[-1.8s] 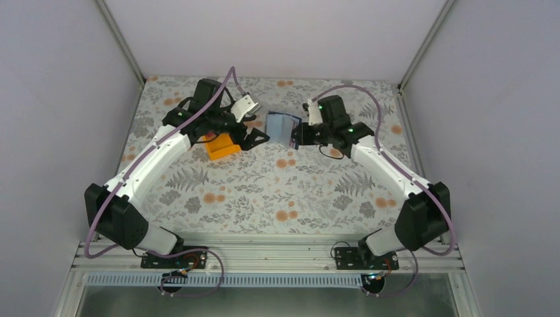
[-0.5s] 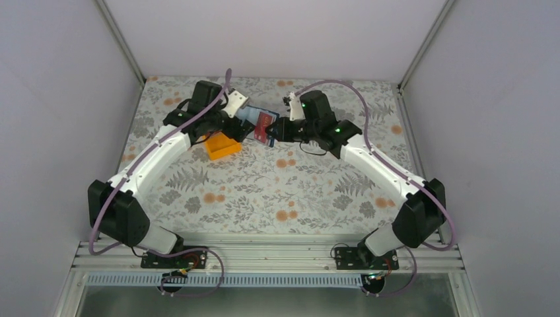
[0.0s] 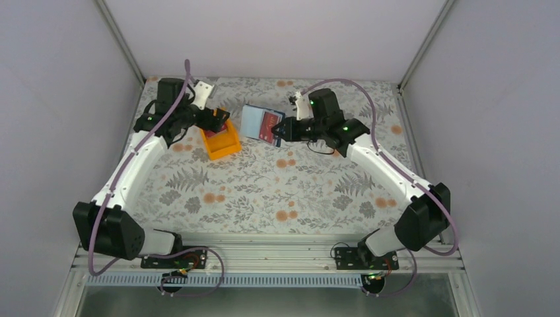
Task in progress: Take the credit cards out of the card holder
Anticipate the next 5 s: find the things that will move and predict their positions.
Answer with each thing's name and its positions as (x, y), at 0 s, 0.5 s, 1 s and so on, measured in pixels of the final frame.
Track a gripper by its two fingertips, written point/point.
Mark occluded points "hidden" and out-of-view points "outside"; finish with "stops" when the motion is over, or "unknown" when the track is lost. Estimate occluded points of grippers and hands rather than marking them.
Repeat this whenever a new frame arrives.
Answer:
blue card holder: (263, 124) (269, 128) (257, 130) (256, 133) (257, 135) (258, 138) (257, 141) (258, 142) (259, 143) (262, 142) (264, 144)
first red credit card: (270, 127) (275, 130) (263, 132) (260, 135) (260, 138) (261, 141) stops
robot's left gripper: (206, 103)/(229, 115) (238, 112)/(248, 124) (253, 130)/(257, 139) (249, 129)/(252, 137) (254, 135)/(255, 139) (254, 139)/(254, 140) (252, 141)/(252, 142) (250, 142)/(250, 143) (249, 143)/(249, 143) (247, 142)/(247, 142) (253, 133)/(253, 133)
robot's right gripper: (273, 129)/(275, 129) (278, 131)/(280, 131) (267, 134)/(269, 133) (265, 138)/(266, 137) (266, 141)/(267, 140) (268, 142)/(269, 139) (270, 146)/(271, 140) (273, 145)/(273, 144) (276, 146)/(276, 145) (281, 145)/(282, 143) (282, 140)/(282, 139)

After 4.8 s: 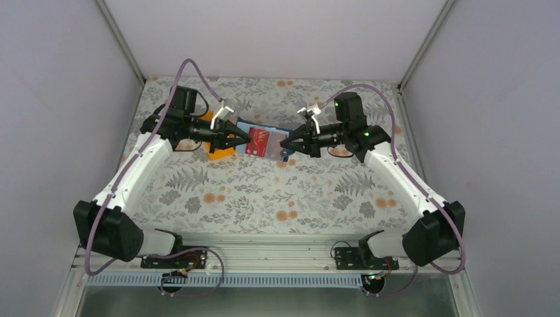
blue card holder: (263, 141) (267, 150) (270, 160) (269, 162) (268, 163) (267, 163) (267, 164) (267, 163) (270, 163) (272, 162) (275, 162)
first red credit card: (257, 142) (265, 151) (273, 160) (273, 163) (272, 164) (268, 163) (271, 164) (271, 164) (268, 159) (265, 155) (263, 147)
robot's left gripper: (250, 138)/(250, 139) (255, 136)/(255, 137) (267, 156)/(267, 156) (269, 162)/(269, 162) (269, 161)/(271, 162) (267, 151)/(269, 152) (266, 151)/(268, 152) (262, 161)/(267, 162) (266, 164)/(267, 164) (261, 161)/(262, 161) (254, 142)/(254, 143)
robot's right gripper: (282, 144)/(282, 142) (279, 143)/(279, 142) (281, 165)/(284, 164) (281, 168)/(281, 168) (280, 168)/(281, 168) (281, 166)/(281, 166) (281, 168)/(282, 168) (281, 167)/(282, 167) (281, 167)/(282, 167) (285, 166)/(286, 166) (290, 165)/(295, 166)

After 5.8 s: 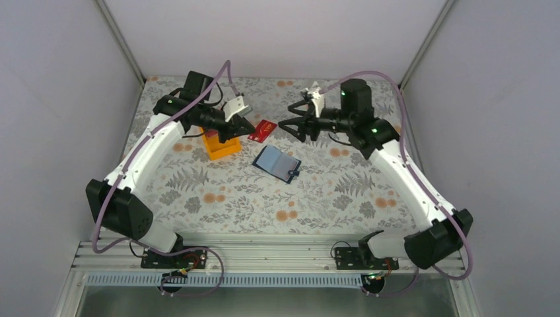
first red credit card: (262, 131) (264, 140) (272, 129) hidden hidden hidden hidden (214, 128) (214, 128) hidden hidden
robot's left gripper: (255, 131)/(255, 131) (258, 140)/(258, 141) (254, 100)/(262, 118) (280, 99)/(282, 127) (280, 102)/(280, 118) (283, 108)/(283, 113) (269, 109)/(269, 110) (216, 116)/(216, 117) (218, 114)/(219, 115) (218, 125)/(218, 125) (218, 119)/(218, 119)
robot's right gripper: (279, 124)/(289, 108) (269, 137)/(270, 134) (282, 123)/(282, 123) (286, 109)/(286, 110) (287, 108)/(287, 108) (287, 107)/(287, 107) (288, 97)/(293, 119) (294, 104)/(308, 117) (293, 110)/(307, 121) stops

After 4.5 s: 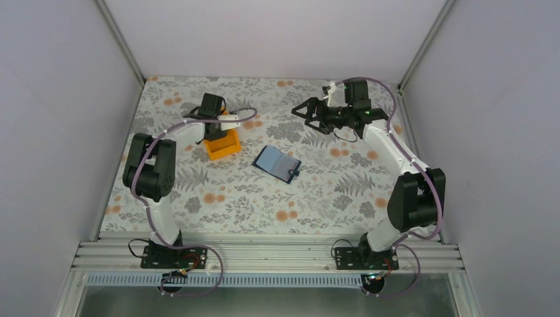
blue card holder: (277, 164) (277, 164) (277, 164) (277, 164) (275, 164) (276, 164) (278, 167) (279, 145) (279, 114) (280, 107) (282, 110)
robot's left gripper: (218, 124)/(218, 125) (218, 119)/(218, 119) (214, 108)/(219, 125) (214, 92)/(225, 114) (255, 127)/(269, 142) (260, 151)/(275, 160) (271, 159)/(277, 161) (275, 144)/(276, 144) (271, 97)/(272, 99) (271, 92)/(271, 95) (274, 98)/(274, 101)
robot's right gripper: (293, 111)/(306, 122) (293, 112)/(305, 123) (301, 116)/(317, 126) (293, 150)/(312, 154) (288, 164)/(297, 167) (290, 159)/(297, 162) (287, 161)/(291, 163) (296, 135)/(304, 137) (298, 117)/(311, 106) (301, 109)/(307, 98) (301, 109)/(305, 102)

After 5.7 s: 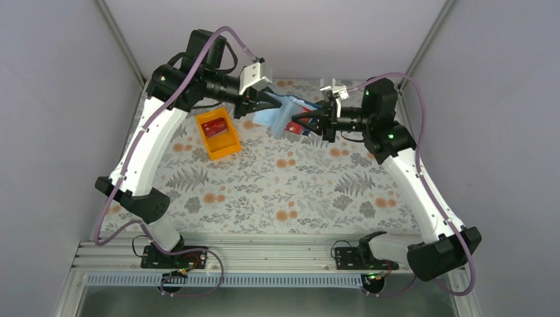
blue card holder: (285, 114) (287, 104) (287, 103) (283, 104) (280, 105) (278, 106) (286, 112) (285, 118) (279, 117) (273, 116) (268, 116)
second red credit card: (298, 122) (300, 113) (298, 111) (290, 110) (285, 109) (284, 110) hidden hidden hidden hidden (274, 119)
robot's left gripper: (281, 102)/(281, 105) (274, 86)/(283, 116) (277, 86)/(285, 115) (282, 106)/(283, 108) (273, 105)/(273, 107) (272, 105)/(273, 109) (218, 67)/(228, 74) (275, 106)/(278, 116) (272, 119)/(274, 124) (243, 107)/(248, 109) (222, 99)/(228, 101)
robot's right gripper: (292, 118)/(292, 116) (294, 106)/(295, 105) (292, 104)/(293, 104) (289, 109)/(291, 107) (294, 113)/(296, 110) (294, 110)/(294, 109) (302, 109)/(303, 108) (294, 120)/(296, 120) (275, 114)/(277, 114) (272, 116)/(273, 116) (284, 122)/(285, 122)

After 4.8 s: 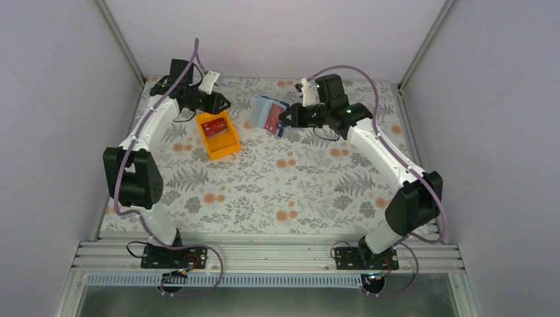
second red credit card: (275, 118) (271, 120) (268, 122) (267, 124) (265, 126) (264, 128) (272, 129) (274, 131) (271, 134) (269, 132) (268, 130)
robot's left gripper: (225, 103)/(231, 105) (254, 107)/(259, 114) (257, 125)/(259, 133) (258, 126)/(258, 132) (258, 129)/(258, 129) (257, 129)/(257, 130) (258, 126)/(257, 132) (266, 128)/(264, 135) (265, 133)/(265, 134) stops
robot's right gripper: (280, 117)/(281, 117) (279, 124)/(281, 124) (274, 121)/(275, 120) (272, 123)/(273, 122) (273, 128)/(277, 121) (277, 127)/(277, 126) (277, 129)/(277, 127) stops

